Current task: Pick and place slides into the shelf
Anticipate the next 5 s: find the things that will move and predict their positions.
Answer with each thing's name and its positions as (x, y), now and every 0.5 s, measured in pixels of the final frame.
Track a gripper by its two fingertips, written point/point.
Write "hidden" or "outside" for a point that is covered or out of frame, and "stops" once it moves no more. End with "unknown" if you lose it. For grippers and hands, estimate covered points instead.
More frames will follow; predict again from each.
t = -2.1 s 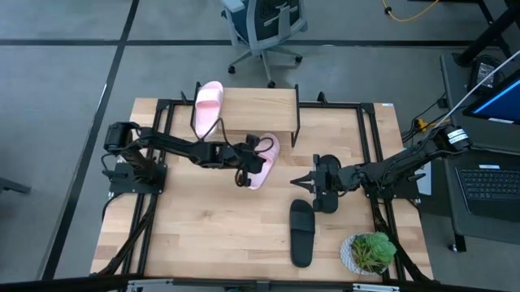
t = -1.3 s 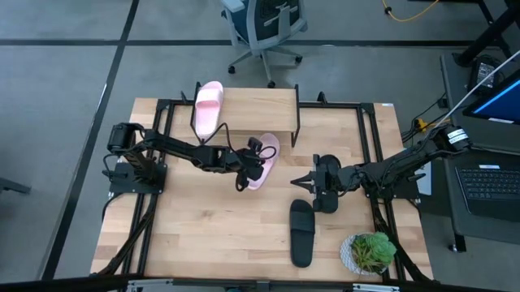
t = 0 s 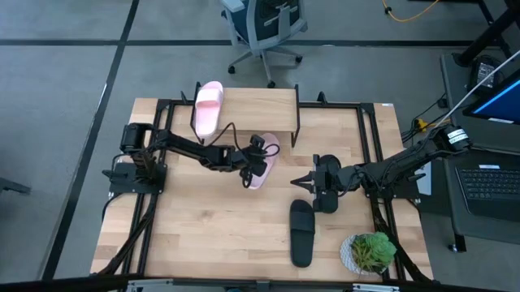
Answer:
pink slide sandal: (262, 161) (262, 161) (262, 161) (262, 161) (262, 161) (262, 161) (261, 161) (262, 165) (259, 170) (252, 161) (247, 143)
robot's left gripper: (266, 152)/(264, 157) (266, 153)/(264, 157) (267, 154)/(265, 159) (266, 151)/(264, 155) (266, 151)/(264, 155) (266, 152)/(265, 154) (265, 153)/(265, 153) (265, 157)/(265, 157) (262, 161)/(262, 161) (252, 149)/(252, 149) (246, 131)/(246, 131)

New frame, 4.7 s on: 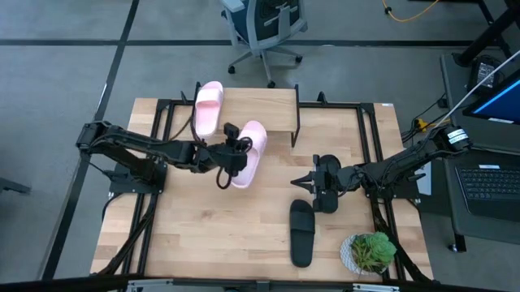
pink slide sandal: (249, 154) (245, 136) (240, 122) (236, 116) (235, 111) stops
robot's left gripper: (250, 142)/(250, 142) (246, 123)/(246, 123) (240, 110)/(240, 110) (236, 102)/(236, 102) (234, 96)/(234, 96) stops

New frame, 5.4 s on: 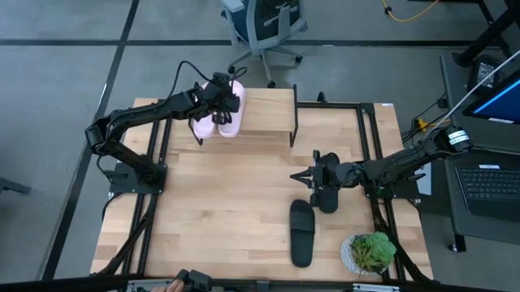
robot's left gripper: (230, 92)/(229, 97) (231, 92)/(230, 98) (231, 93)/(230, 99) (229, 97)/(228, 103) (229, 100)/(228, 105) (221, 107)/(223, 114) (230, 137)/(230, 138) (229, 159)/(229, 159) (223, 165)/(223, 165) stops
robot's right gripper: (290, 177)/(290, 177) (290, 177)/(290, 177) (290, 178)/(290, 177) (290, 178)/(290, 177) (290, 178)/(290, 177) (290, 177)/(290, 176) (289, 179)/(289, 179) (289, 189)/(289, 189) (298, 203)/(298, 203) (315, 202)/(315, 202) (324, 193)/(324, 191)

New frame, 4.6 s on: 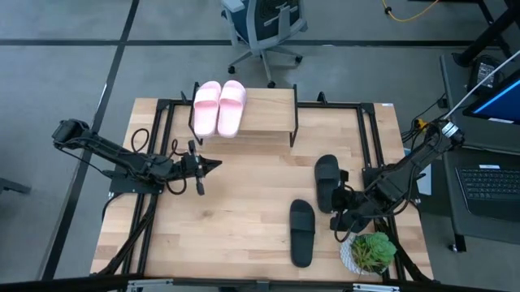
black slide sandal: (327, 184) (327, 184) (327, 184) (327, 184) (327, 184) (326, 183) (326, 182) (325, 181) (325, 180) (312, 174) (295, 165)
robot's right gripper: (318, 199)/(318, 199) (324, 192)/(324, 190) (324, 189)/(324, 182) (325, 185)/(326, 176) (326, 184)/(327, 175) (328, 184)/(329, 176) (327, 179)/(329, 171) (328, 174)/(328, 174) (327, 173)/(327, 173) (314, 165)/(314, 165) (297, 156)/(297, 156)

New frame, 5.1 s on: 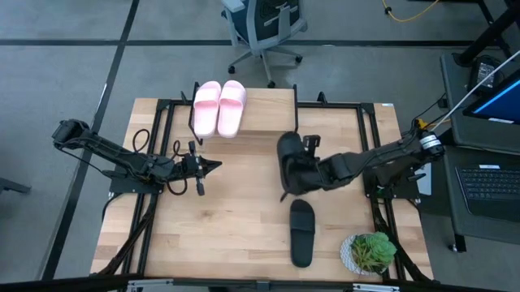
black slide sandal: (292, 163) (278, 137) (271, 120) (265, 109) (261, 105) (259, 107) stops
robot's right gripper: (294, 153)/(294, 153) (277, 129)/(277, 129) (276, 109)/(276, 109) (266, 100)/(266, 100) (262, 96)/(262, 95) (261, 97)/(261, 97) (261, 98)/(261, 98) stops

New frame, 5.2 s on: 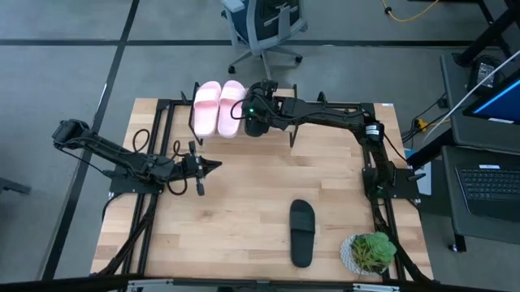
robot's right gripper: (257, 100)/(257, 100) (259, 98)/(259, 98) (259, 97)/(259, 97) (257, 100)/(257, 99) (256, 101)/(256, 98) (254, 103)/(256, 97) (252, 100)/(254, 93) (255, 108)/(256, 105) (266, 128)/(266, 128) (266, 151)/(266, 151) (276, 165)/(276, 165)

